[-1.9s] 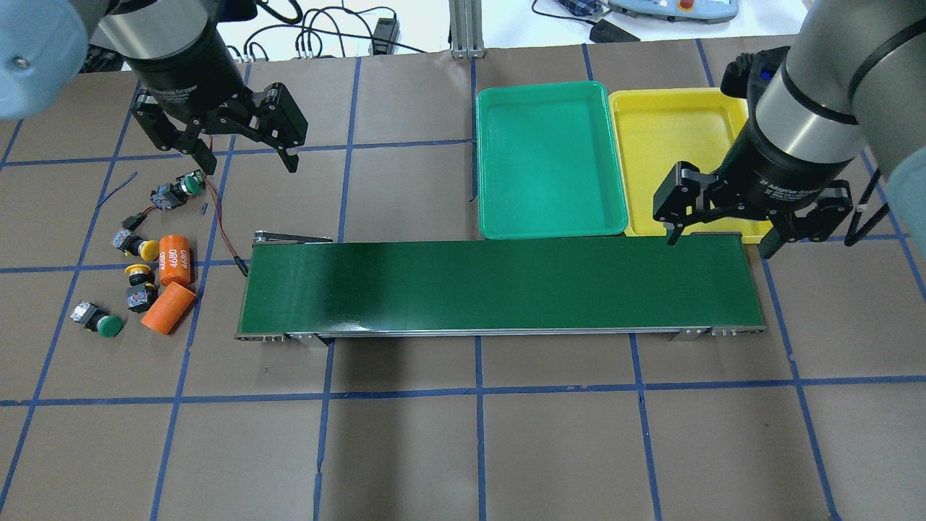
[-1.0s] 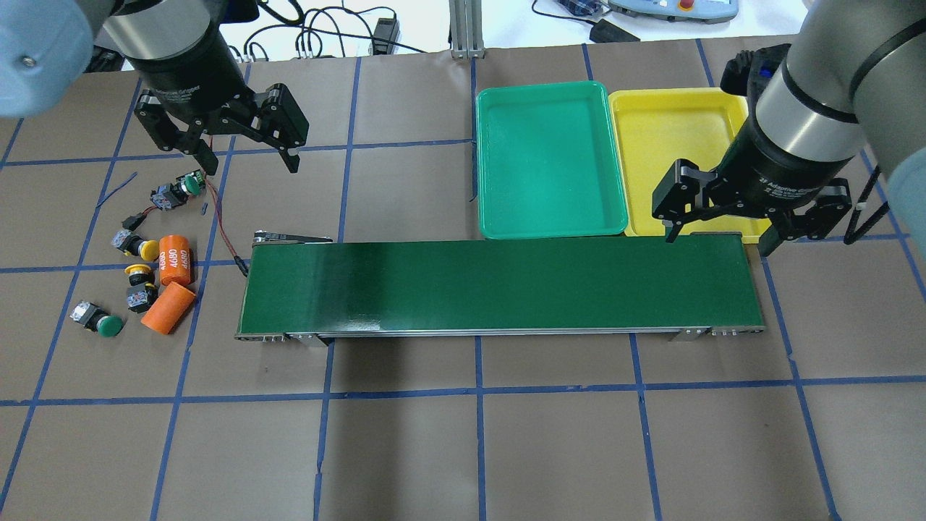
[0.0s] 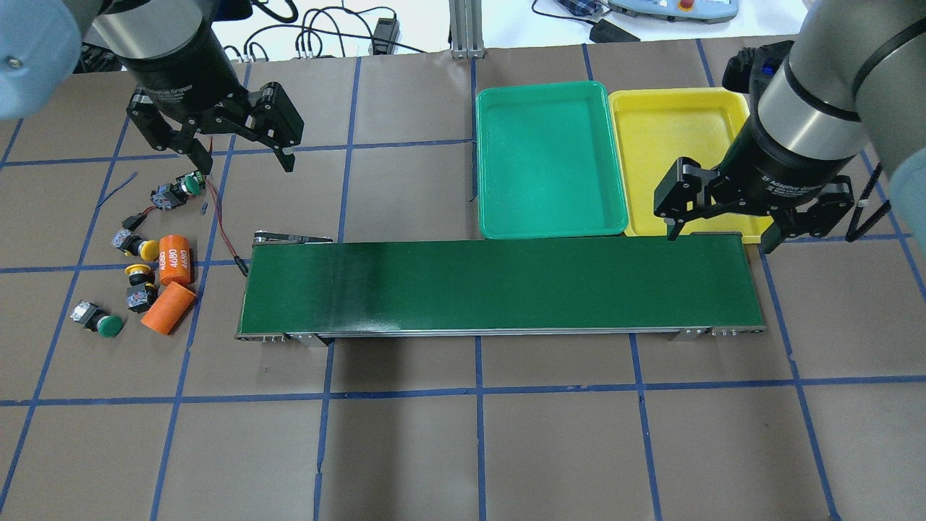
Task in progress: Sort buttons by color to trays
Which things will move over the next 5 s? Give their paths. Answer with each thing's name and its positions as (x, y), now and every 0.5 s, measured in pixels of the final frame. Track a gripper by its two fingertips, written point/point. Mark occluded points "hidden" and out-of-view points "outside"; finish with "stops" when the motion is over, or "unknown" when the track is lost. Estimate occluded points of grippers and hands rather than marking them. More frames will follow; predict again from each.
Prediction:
plain orange cylinder: (169, 308) (169, 308) (169, 308) (169, 308) (169, 308) (170, 308) (170, 308) (170, 307) (168, 293) (234, 282) (299, 270)
orange cylinder marked 4680: (175, 260) (175, 260) (175, 260) (175, 260) (175, 260) (181, 259) (191, 257) (201, 254) (210, 252) hidden hidden
robot's left gripper: (215, 169)/(289, 166) (209, 170)/(285, 167) (175, 179)/(246, 172) (148, 206)/(206, 208) (137, 266)/(183, 278) (148, 293)/(186, 310) (162, 301)/(187, 315) (166, 300)/(186, 312) (165, 286)/(183, 302) (221, 244)/(231, 268) (298, 252)/(303, 279)

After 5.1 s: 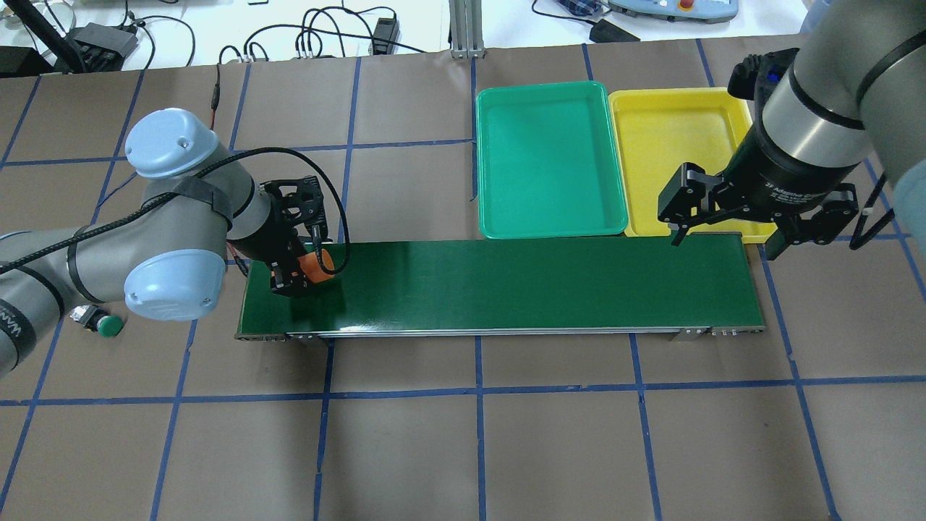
plain orange cylinder: (310, 268) (320, 280) (328, 283) (337, 285) (347, 285) (357, 285) (368, 284) (379, 284) (388, 284) (399, 284) (411, 283)
orange cylinder marked 4680: hidden hidden (207, 253) (205, 253) (205, 253) (205, 253) (205, 253) (208, 248) (215, 240) (257, 244) (324, 268)
robot's left gripper: (304, 256)/(308, 284) (310, 265)/(316, 302) (288, 255)/(300, 293) (212, 249)/(234, 276) (183, 248)/(219, 258) (186, 264)/(230, 253) (192, 275)/(231, 264) (197, 270)/(221, 265) (191, 253)/(214, 260) (235, 248)/(246, 269) (313, 264)/(316, 291)
robot's right gripper: (677, 238)/(764, 252) (677, 242)/(764, 255) (679, 245)/(765, 259) (679, 248)/(766, 263) (679, 248)/(766, 263) (680, 253)/(766, 267) stops

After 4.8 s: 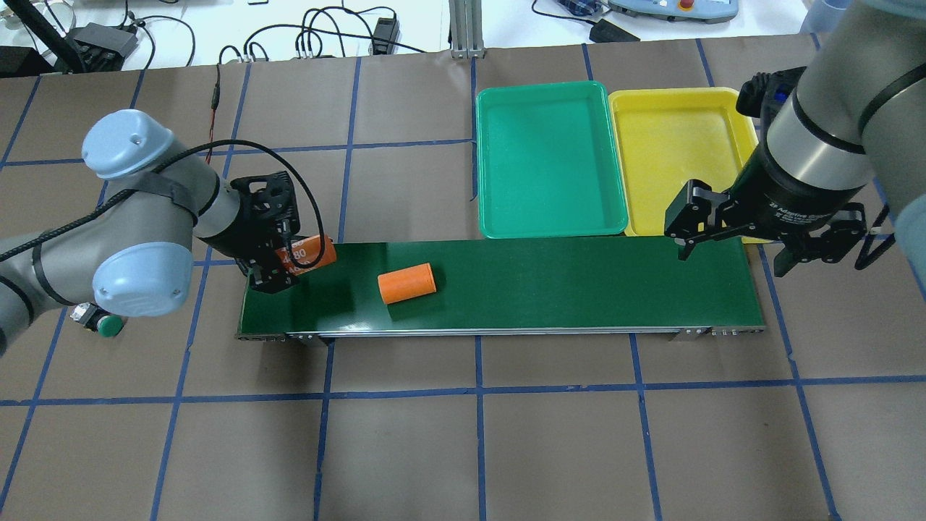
plain orange cylinder: (407, 284) (417, 282) (428, 281) (438, 281) (449, 281) (459, 281) (471, 281) (482, 280) (492, 279) (503, 279) (513, 279)
orange cylinder marked 4680: (307, 255) (346, 285) (355, 291) (367, 291) (378, 291) (388, 290) (399, 289) (409, 289) (420, 289) (430, 289) (441, 289)
green push button: (97, 320) (97, 320) (97, 320) (97, 320) (97, 320) (97, 324) (96, 330) (106, 318) (116, 304) stops
robot's left gripper: (287, 255)/(291, 279) (330, 271)/(332, 313) (309, 255)/(318, 303) (205, 240)/(226, 280) (108, 272)/(135, 306) (84, 306)/(108, 339) (91, 315)/(109, 351) (96, 303)/(112, 340) (99, 285)/(115, 324) (93, 278)/(110, 316) (101, 282)/(116, 317)

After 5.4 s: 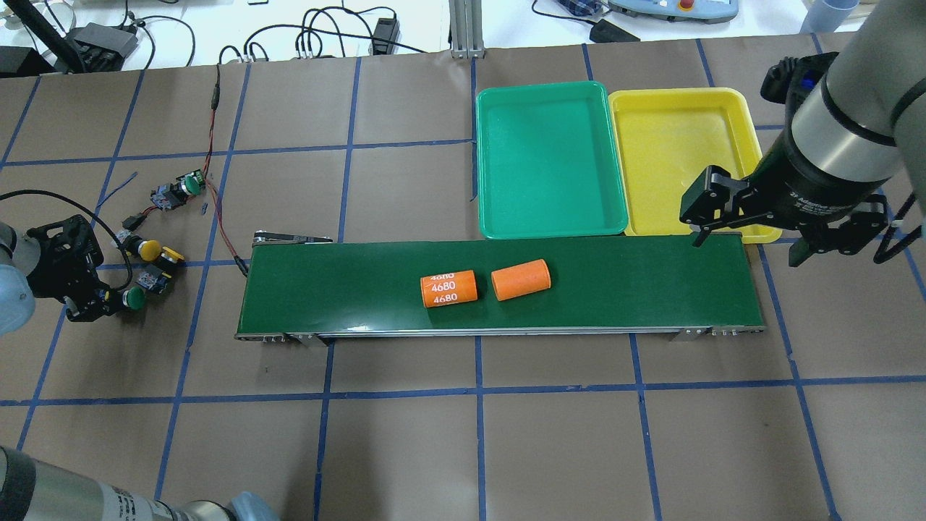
plain orange cylinder: (521, 279) (531, 279) (542, 279) (553, 278) (564, 278) (574, 278) (583, 278) (593, 278) (602, 276) (611, 276) (622, 275)
orange cylinder marked 4680: (449, 289) (460, 288) (471, 288) (482, 288) (492, 285) (501, 279) (510, 279) (519, 279) (528, 278) (539, 278) (548, 278)
green push button: (120, 298) (122, 286) (210, 256) (320, 279) (390, 294) (406, 297) (415, 297) (424, 297) (433, 297) (443, 297) (453, 297)
robot's left gripper: (108, 290)/(116, 309) (104, 279)/(110, 299) (199, 237)/(200, 261) (333, 250)/(332, 275) (379, 272)/(384, 303) (301, 235)/(323, 277) (172, 225)/(207, 254) (100, 229)/(138, 250) (110, 234)/(144, 252) (115, 233)/(151, 246) (139, 265)/(175, 274)
robot's right gripper: (699, 239)/(787, 258) (699, 236)/(788, 255) (699, 237)/(787, 256) (698, 238)/(787, 257) (704, 241)/(794, 259) (703, 236)/(786, 272) (704, 233)/(778, 284) (699, 232)/(768, 288) (666, 234)/(718, 300) (634, 236)/(674, 305) (614, 244)/(644, 313)

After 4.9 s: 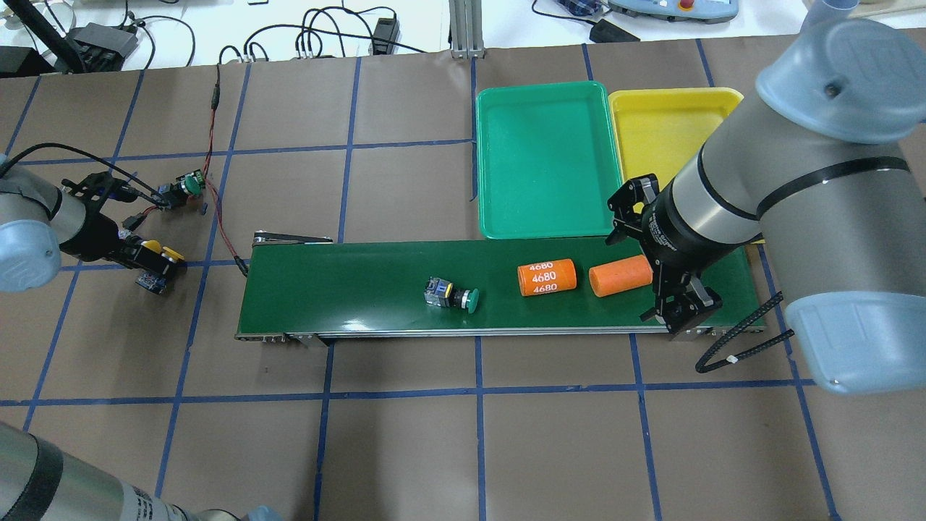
plain orange cylinder: (621, 275) (631, 275) (644, 274) (651, 275) (659, 275) (668, 274) (677, 274) (689, 274) (699, 273) (708, 272) (719, 272)
orange cylinder marked 4680: (547, 278) (557, 277) (568, 276) (577, 276) hidden hidden hidden hidden hidden (638, 275) (645, 275)
green push button: (451, 297) (462, 295) (472, 295) (482, 295) (491, 295) (500, 295) (509, 295) (517, 295) (521, 290) (527, 269) (549, 239)
yellow push button: (161, 271) (162, 268) (161, 261) (206, 248) (259, 262) (313, 277) (366, 292) (377, 292) (386, 292) (396, 292) (406, 291)
robot's left gripper: (137, 263)/(173, 272) (148, 272)/(176, 279) (151, 268)/(166, 275) (189, 254)/(201, 267) (285, 249)/(288, 269) (343, 265)/(342, 289) (296, 247)/(303, 293) (191, 225)/(211, 263) (144, 206)/(159, 243) (126, 232)/(135, 267) (135, 230)/(141, 261)
robot's right gripper: (615, 244)/(646, 313) (595, 241)/(618, 309) (583, 242)/(600, 305) (572, 250)/(589, 311) (536, 265)/(552, 323) (524, 259)/(536, 315) (510, 260)/(518, 313) (507, 263)/(514, 315) (510, 278)/(514, 300) (516, 262)/(522, 280) (535, 243)/(549, 257)

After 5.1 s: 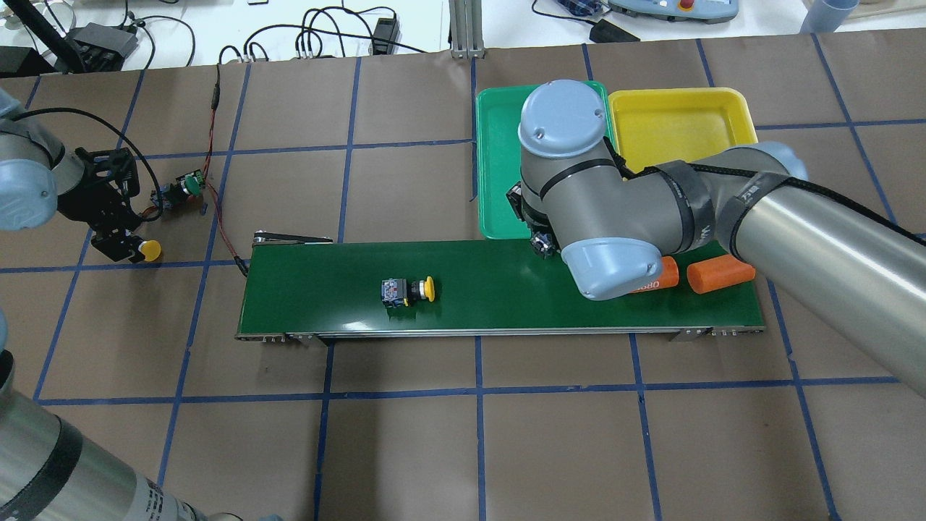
plain orange cylinder: (721, 272) (731, 271) (742, 271) (759, 272) (783, 262) (796, 258) (800, 262) (806, 268) (810, 272) hidden hidden
orange cylinder marked 4680: (647, 275) (657, 274) (668, 274) (678, 274) (688, 274) (699, 272) (710, 272) (721, 272) (732, 272) (743, 272) (750, 271)
green push button: (553, 234) (561, 211) (570, 188) (580, 168) (577, 170) (571, 174) (570, 174) hidden hidden hidden hidden
yellow push button: (408, 291) (418, 291) (428, 291) (439, 291) (448, 291) (458, 291) (468, 290) (480, 289) (491, 289) (501, 289) (508, 289)
yellow push button: (137, 246) (138, 246) (139, 246) (137, 244) (139, 249) (140, 252) (140, 252) (141, 252) (141, 254) (133, 260) (120, 262)
robot's left gripper: (136, 228)/(141, 258) (143, 221)/(145, 254) (149, 230)/(151, 260) (151, 237)/(152, 252) (162, 240)/(162, 242) (172, 242)/(172, 248) (117, 227)/(132, 251) (114, 230)/(152, 240) (129, 244)/(165, 248) (145, 249)/(152, 250) (136, 247)/(152, 249)
robot's right gripper: (540, 236)/(555, 250) (552, 203)/(570, 213) (557, 192)/(576, 196) (574, 167)/(592, 170) (571, 169)/(590, 173) (556, 161)/(606, 170) (558, 168)/(610, 188) (551, 185)/(589, 228) (534, 211)/(560, 263) (523, 247)/(545, 298) (507, 268)/(529, 317)

